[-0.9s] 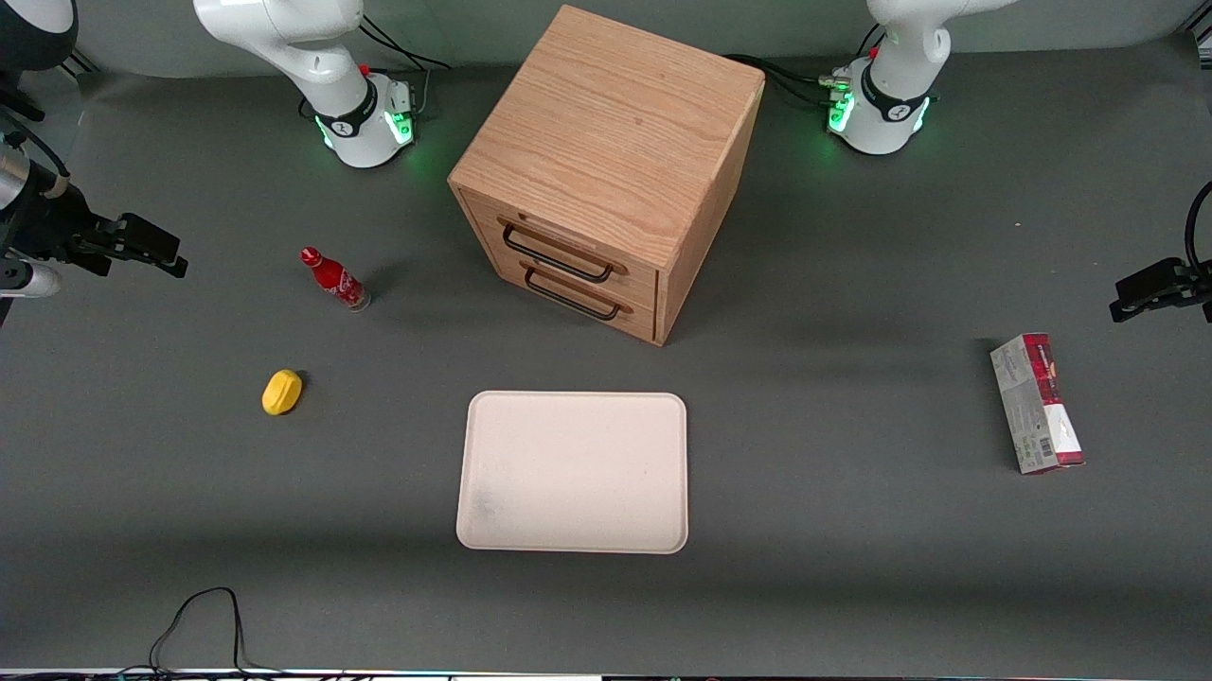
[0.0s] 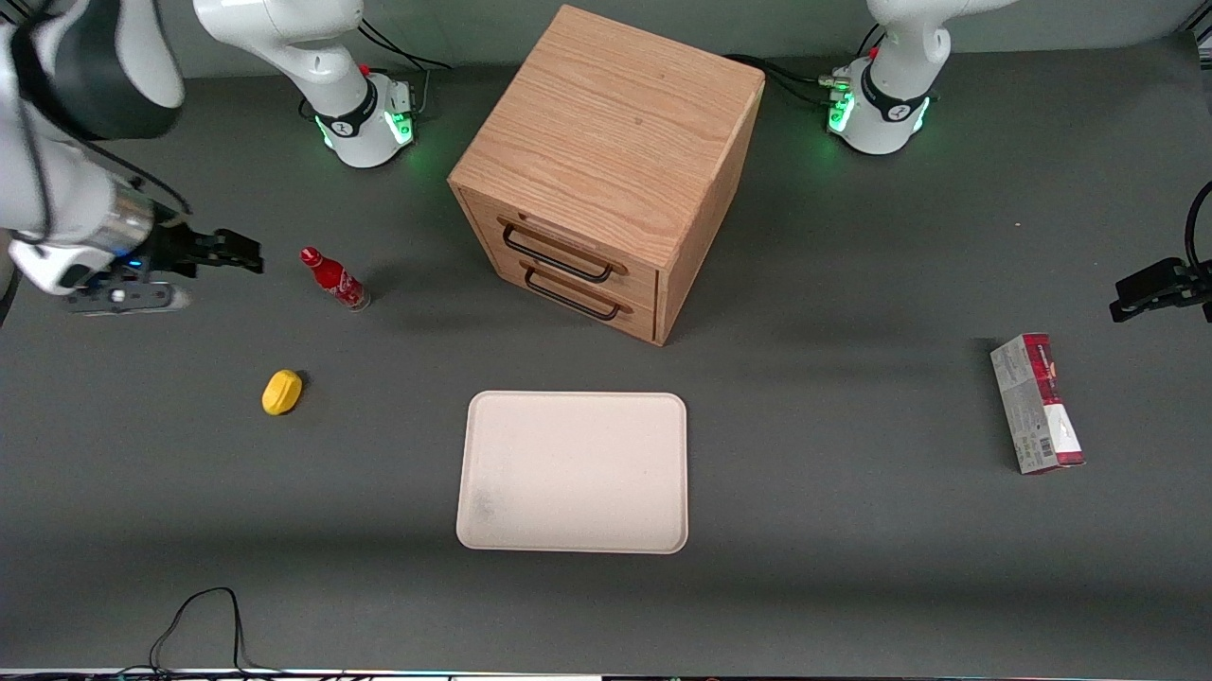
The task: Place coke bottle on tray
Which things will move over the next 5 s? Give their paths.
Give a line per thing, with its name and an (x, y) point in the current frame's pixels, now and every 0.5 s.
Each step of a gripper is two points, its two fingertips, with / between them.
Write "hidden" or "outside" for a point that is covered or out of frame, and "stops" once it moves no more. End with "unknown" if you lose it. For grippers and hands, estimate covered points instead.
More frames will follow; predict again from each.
red coke bottle: (335, 280) (335, 280) (335, 280) (335, 280) (324, 304) (308, 344) (334, 389) (391, 437) (448, 484) (478, 498) (481, 498)
gripper: (199, 271)/(260, 267) (284, 273)/(334, 268) (298, 267)/(347, 262) (312, 268)/(337, 265) (301, 282)/(319, 280) (269, 322)/(291, 321) (275, 391)/(299, 389) (349, 450)/(373, 446) (427, 483)/(449, 479) (450, 486)/(471, 481) (420, 498)/(477, 487)

